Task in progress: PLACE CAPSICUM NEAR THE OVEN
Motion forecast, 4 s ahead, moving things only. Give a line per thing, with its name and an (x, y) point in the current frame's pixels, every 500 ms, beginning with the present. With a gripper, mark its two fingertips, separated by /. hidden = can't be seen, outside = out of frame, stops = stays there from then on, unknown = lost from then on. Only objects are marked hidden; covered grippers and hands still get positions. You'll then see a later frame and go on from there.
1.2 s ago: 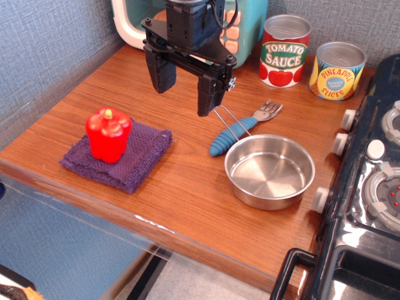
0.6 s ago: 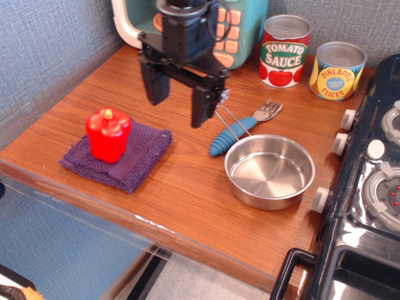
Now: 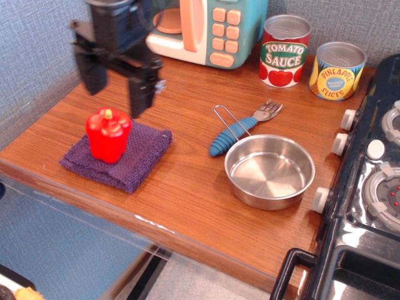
red toy capsicum: (109, 135) (108, 135) (107, 136) (111, 128) (121, 91) (123, 70) (126, 73) stops
black robot gripper: (96, 92)/(137, 116) (79, 115)/(120, 135) (80, 127)/(121, 145) (85, 123)/(126, 140) (96, 86)/(137, 99) (100, 68)/(137, 76) (105, 71)/(139, 79) (106, 52)/(142, 59) (106, 29)/(146, 36)

